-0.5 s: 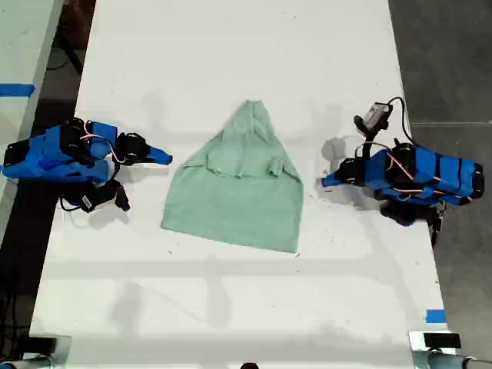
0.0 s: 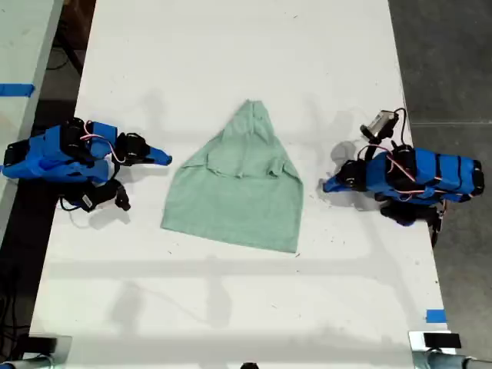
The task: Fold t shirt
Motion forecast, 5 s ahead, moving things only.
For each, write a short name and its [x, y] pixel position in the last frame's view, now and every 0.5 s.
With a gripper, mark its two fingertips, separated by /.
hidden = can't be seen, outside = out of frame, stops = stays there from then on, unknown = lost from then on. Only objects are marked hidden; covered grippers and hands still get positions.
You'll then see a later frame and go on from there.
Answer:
light green t-shirt: [239, 189] [248, 192] [258, 196] [258, 198] [251, 199] [245, 200] stops
right gripper: [323, 185]/[324, 191] [318, 192]/[320, 197] [313, 198]/[315, 203] [305, 201]/[307, 206] [294, 202]/[297, 207] [283, 204]/[286, 207] [297, 198]/[299, 203] [317, 191]/[318, 198] [319, 194]/[322, 200] [321, 196]/[325, 202] [322, 195]/[326, 201]

